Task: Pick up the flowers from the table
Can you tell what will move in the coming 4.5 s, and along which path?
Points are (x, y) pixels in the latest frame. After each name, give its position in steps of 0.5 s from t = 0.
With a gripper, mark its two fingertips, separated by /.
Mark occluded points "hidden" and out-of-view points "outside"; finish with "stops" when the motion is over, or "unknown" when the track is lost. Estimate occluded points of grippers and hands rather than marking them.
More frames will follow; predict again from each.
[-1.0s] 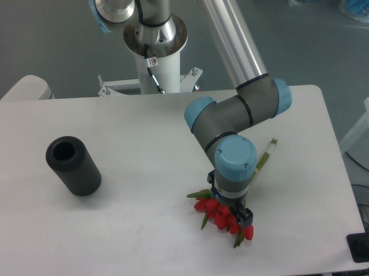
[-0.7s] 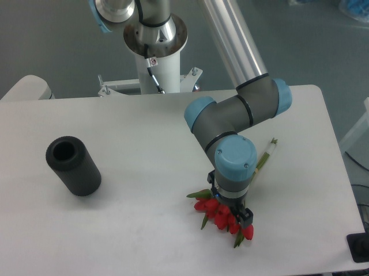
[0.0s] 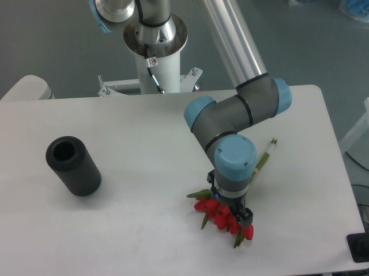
bouquet of red tulips: (232, 201) (232, 201) (232, 201) (232, 201) (232, 201) (232, 199) (240, 200) (246, 202) (232, 208) (210, 214)
gripper: (237, 220)/(218, 193) (246, 213)/(224, 187) (259, 196)/(235, 173) (258, 198)/(233, 179) (251, 197)/(228, 177) (240, 189)/(237, 187) (249, 188)/(249, 188) (257, 189)/(257, 189) (245, 195)/(245, 195) (226, 203)/(226, 203)

